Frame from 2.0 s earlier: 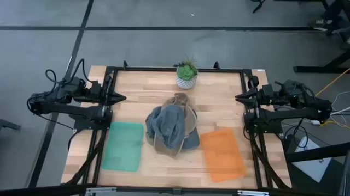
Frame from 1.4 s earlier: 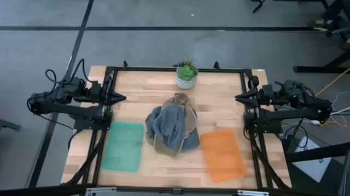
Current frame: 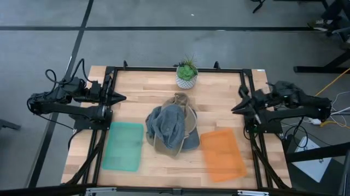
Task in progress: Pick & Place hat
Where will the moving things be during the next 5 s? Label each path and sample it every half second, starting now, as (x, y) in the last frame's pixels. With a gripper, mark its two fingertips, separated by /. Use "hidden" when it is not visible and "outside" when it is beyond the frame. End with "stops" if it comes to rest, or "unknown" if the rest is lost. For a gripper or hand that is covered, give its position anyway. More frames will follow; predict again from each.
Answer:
blue baseball cap: (168, 126) (168, 126) (168, 126) (168, 126) (168, 126) (168, 126) (169, 126) (169, 125) (169, 123) (171, 116) (178, 99)
robot's right gripper: (228, 113)/(227, 111) (204, 125)/(204, 123) (193, 142)/(192, 140) (183, 133)/(182, 125) (172, 136)/(170, 128) (167, 131)/(166, 124) (172, 133)/(172, 126) (173, 130)/(173, 129) (174, 125)/(174, 124) (178, 109)/(178, 108) (187, 88)/(187, 87)

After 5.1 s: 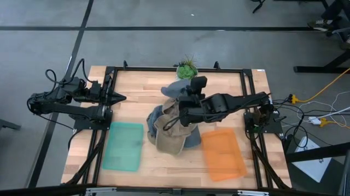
blue baseball cap: (179, 96) (183, 95) (185, 95) (183, 96) (180, 98) (178, 99) (178, 99) (177, 97) (175, 95) stops
robot's left gripper: (128, 98)/(127, 98) (128, 98)/(128, 98) (128, 98)/(128, 99) (144, 97)/(144, 100) (165, 88)/(165, 98) (176, 83)/(177, 93) (172, 81)/(173, 85) (166, 76)/(166, 76) stops
robot's right gripper: (187, 88)/(187, 86) (191, 84)/(191, 83) (192, 85)/(193, 83) (193, 89)/(193, 88) (189, 89)/(190, 88) (182, 89)/(182, 88) (181, 90)/(182, 89) (186, 94)/(188, 89) (175, 94)/(183, 84) (169, 86)/(178, 77) (174, 82)/(175, 81)

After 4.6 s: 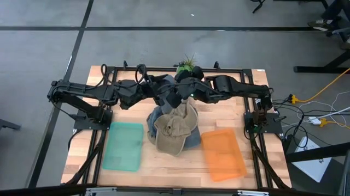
blue baseball cap: (172, 93) (175, 93) (179, 92) (187, 113) (199, 139) (210, 154) (218, 154) (224, 153) (224, 151) stops
robot's left gripper: (168, 75)/(168, 75) (165, 74)/(166, 74) (164, 78)/(166, 84) (157, 85)/(159, 95) (153, 90)/(155, 100) (153, 91)/(154, 100) (153, 91)/(154, 99) (152, 88)/(154, 97) (151, 85)/(154, 93) (152, 83)/(155, 92) (153, 82)/(156, 90)
robot's right gripper: (168, 86)/(177, 77) (175, 81)/(175, 81) (182, 81)/(182, 81) (195, 101)/(195, 100) (202, 129)/(202, 128) (218, 154)/(218, 154) (228, 146)/(229, 146) (227, 146)/(227, 146) (225, 145)/(225, 145) (230, 144)/(230, 144) (227, 142)/(227, 142)

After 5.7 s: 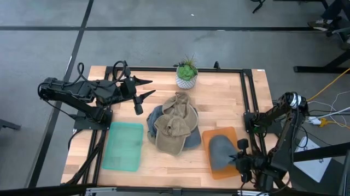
robot's left gripper: (153, 82)/(156, 90) (153, 81)/(156, 89) (153, 81)/(156, 89) (153, 82)/(155, 90) (154, 99)/(154, 107) (154, 120)/(152, 127) (156, 129)/(154, 135) (156, 134)/(154, 140) (154, 137)/(152, 143) stops
robot's right gripper: (229, 158)/(229, 158) (231, 163)/(231, 162) (231, 162)/(231, 156) (238, 168)/(238, 159) (207, 150)/(208, 142) (191, 129)/(194, 123) (191, 124)/(194, 119) (190, 137)/(195, 133) (182, 143)/(187, 139) (182, 145)/(187, 142) (180, 141)/(181, 140)

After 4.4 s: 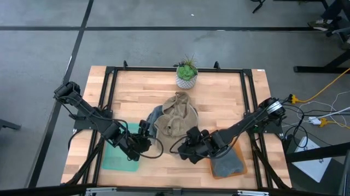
tan baseball cap: (172, 133) (171, 132) (168, 131) (166, 126) (166, 123) (166, 122) (164, 121) (161, 122) (149, 129) (133, 138) (122, 138)
robot's left gripper: (154, 138)/(151, 144) (154, 136)/(151, 142) (151, 129)/(150, 136) (149, 111)/(150, 120) (154, 108)/(155, 119) (159, 107)/(159, 118) (159, 111)/(159, 113) (154, 110)/(154, 110) (145, 117)/(145, 117) (130, 134)/(130, 134) (117, 130)/(117, 130)
robot's right gripper: (182, 144)/(187, 141) (179, 143)/(182, 141) (182, 135)/(182, 135) (182, 121)/(182, 120) (182, 117)/(182, 116) (180, 116)/(180, 116) (179, 116)/(179, 116) (176, 121)/(178, 118) (176, 129)/(181, 121) (179, 127)/(184, 120) (179, 125)/(184, 118)

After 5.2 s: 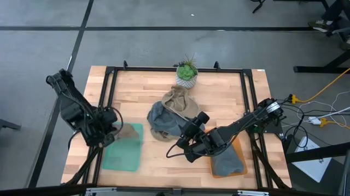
tan baseball cap: (120, 134) (122, 141) (121, 144) (121, 148) (121, 150) stops
robot's left gripper: (116, 129)/(116, 129) (117, 135)/(117, 135) (119, 137)/(119, 137) (117, 145)/(117, 145) (118, 153)/(118, 153) (112, 160)/(112, 160) (117, 149)/(118, 149) (116, 149)/(116, 155) (111, 149)/(111, 157) (120, 144)/(119, 153) (131, 123)/(132, 132)
robot's right gripper: (179, 125)/(185, 117) (179, 124)/(185, 117) (179, 124)/(185, 117) (179, 124)/(185, 117) (179, 124)/(185, 117) (179, 124)/(185, 117) (179, 124)/(185, 117) (180, 123)/(186, 116) (184, 123)/(190, 116) (185, 123)/(191, 116) (187, 117)/(192, 111)

